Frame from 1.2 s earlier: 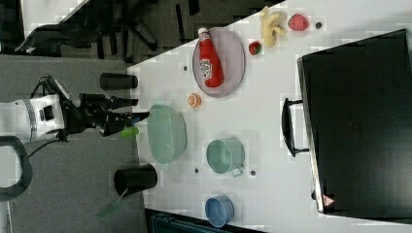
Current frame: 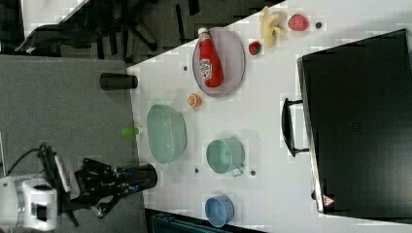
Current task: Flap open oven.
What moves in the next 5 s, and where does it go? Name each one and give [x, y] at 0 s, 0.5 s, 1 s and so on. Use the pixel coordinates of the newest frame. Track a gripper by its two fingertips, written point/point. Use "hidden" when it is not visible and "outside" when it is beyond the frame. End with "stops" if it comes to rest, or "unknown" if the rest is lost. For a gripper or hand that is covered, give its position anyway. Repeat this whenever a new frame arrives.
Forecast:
oven door with black handle: [306, 126] [306, 126] [306, 126] [306, 126] [306, 126] [306, 126] [304, 126] [299, 126] [296, 125] [293, 125] [292, 124]
robot gripper: [154, 182]/[149, 169] [169, 177]/[164, 170] [216, 166]/[211, 160] [262, 147]/[257, 144] [293, 133]/[288, 133] [303, 131]/[298, 131] [305, 131]/[300, 131] [295, 130]/[291, 130] [289, 129]/[286, 129] [284, 129]/[281, 128] [268, 126]/[265, 125]

